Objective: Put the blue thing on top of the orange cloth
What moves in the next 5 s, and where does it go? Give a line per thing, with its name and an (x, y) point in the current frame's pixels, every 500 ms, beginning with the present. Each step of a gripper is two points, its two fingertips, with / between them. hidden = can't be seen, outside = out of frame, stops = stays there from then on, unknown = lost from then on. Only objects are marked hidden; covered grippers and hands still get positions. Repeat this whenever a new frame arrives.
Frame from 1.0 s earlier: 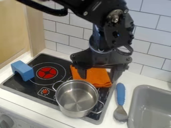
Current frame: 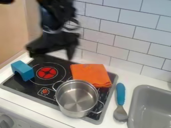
blue arch block: (23, 71) (23, 71) (23, 71) (23, 71) (23, 70) (25, 70) (25, 68) (37, 62) (59, 58) (80, 54) (94, 55)
black robot gripper: (40, 66)/(70, 59) (18, 69)/(41, 60) (15, 72)/(35, 62) (16, 77)/(36, 66) (18, 80)/(35, 70) (20, 79)/(34, 71) (20, 77)/(34, 69) (32, 71)/(46, 64) (52, 65)/(67, 61) (73, 59)/(88, 57) (86, 59)/(102, 58)

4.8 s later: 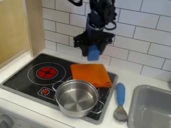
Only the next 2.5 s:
blue arch block: (93, 51) (96, 60) (98, 69) (97, 71) (96, 72) (95, 72)
black robot gripper: (85, 56)/(101, 55) (88, 65)/(103, 64) (91, 74)/(105, 73) (87, 77)/(105, 76) (84, 76)/(104, 75) (81, 74)/(103, 73)

